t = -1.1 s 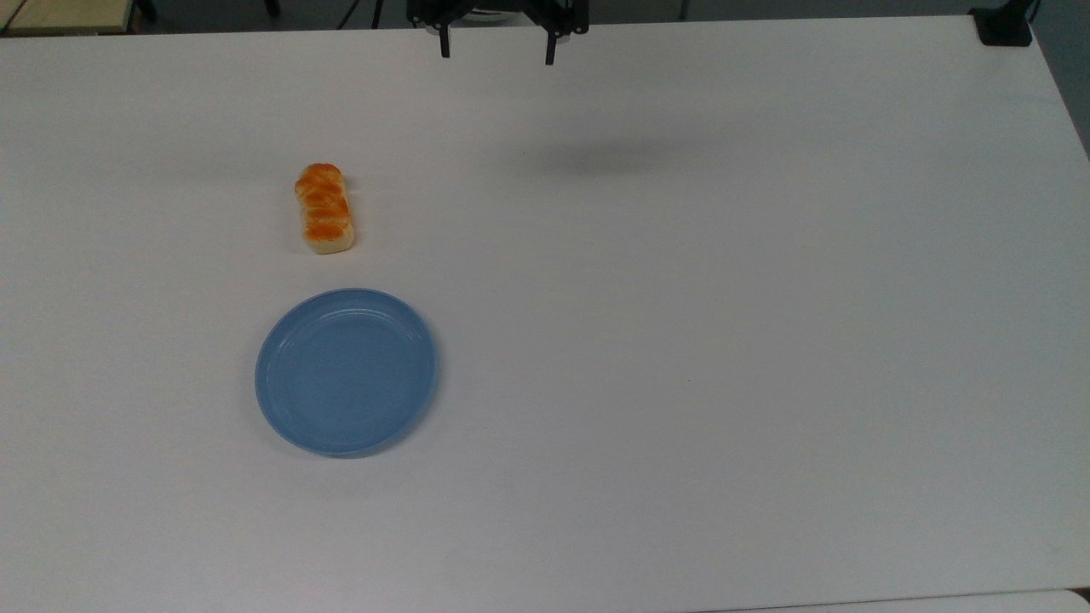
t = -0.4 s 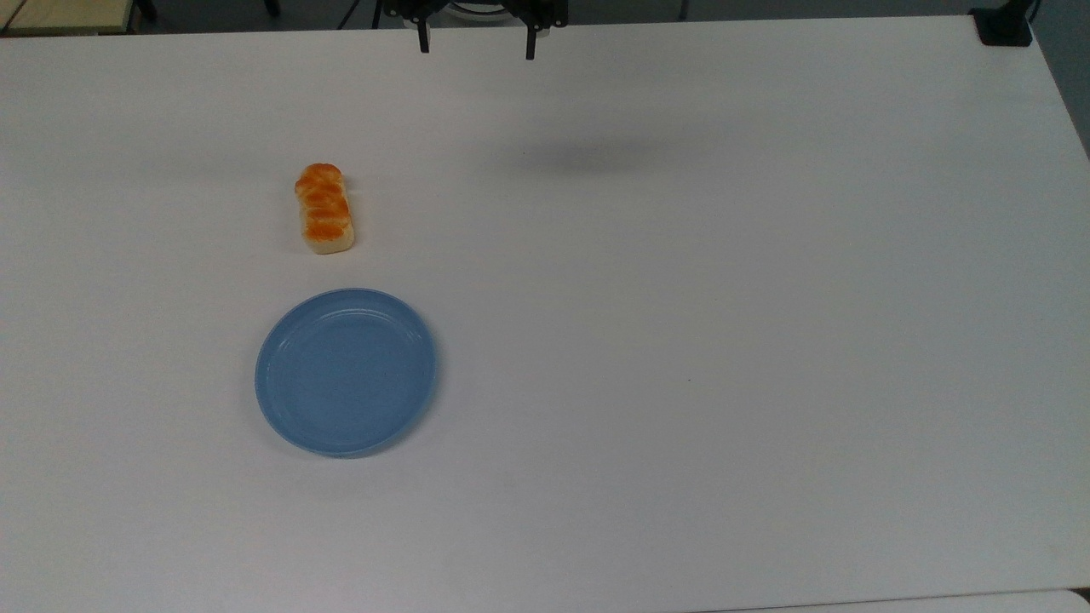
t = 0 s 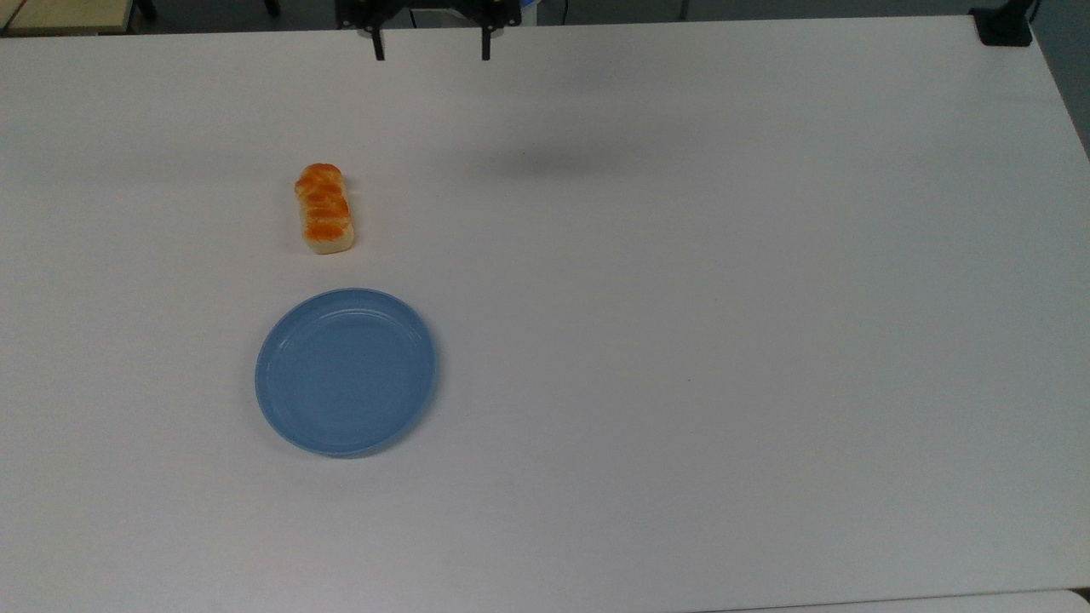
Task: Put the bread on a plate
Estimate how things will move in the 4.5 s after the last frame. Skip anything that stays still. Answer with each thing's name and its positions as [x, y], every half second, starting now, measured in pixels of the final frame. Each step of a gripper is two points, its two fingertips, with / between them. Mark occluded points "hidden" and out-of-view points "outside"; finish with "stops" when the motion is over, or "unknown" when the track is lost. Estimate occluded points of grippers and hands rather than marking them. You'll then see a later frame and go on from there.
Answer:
golden bread roll: [325, 208] [325, 208] [325, 208] [321, 213] [309, 241] [316, 299] [334, 349] [336, 359] [341, 373] [341, 373]
gripper: [386, 51]/[481, 51] [322, 141]/[401, 134] [281, 180]/[353, 174] [299, 219]/[349, 214] [282, 227]/[318, 226] [322, 323]/[361, 325] [311, 348]/[354, 352] [315, 359]/[365, 363] [294, 305]/[379, 312] [367, 86]/[465, 93]

